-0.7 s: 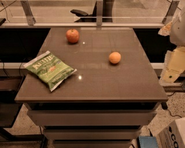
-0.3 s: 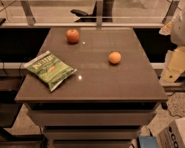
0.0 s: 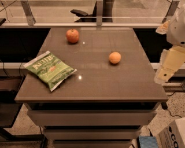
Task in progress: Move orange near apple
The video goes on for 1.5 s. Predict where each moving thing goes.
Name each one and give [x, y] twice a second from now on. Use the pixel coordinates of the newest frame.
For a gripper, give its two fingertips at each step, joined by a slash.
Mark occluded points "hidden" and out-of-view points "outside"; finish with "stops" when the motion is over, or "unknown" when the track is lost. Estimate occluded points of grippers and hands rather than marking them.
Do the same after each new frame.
robot gripper: [158, 82]/[157, 77] [149, 76]/[148, 71] [139, 69]/[139, 64] [132, 62]/[132, 58]

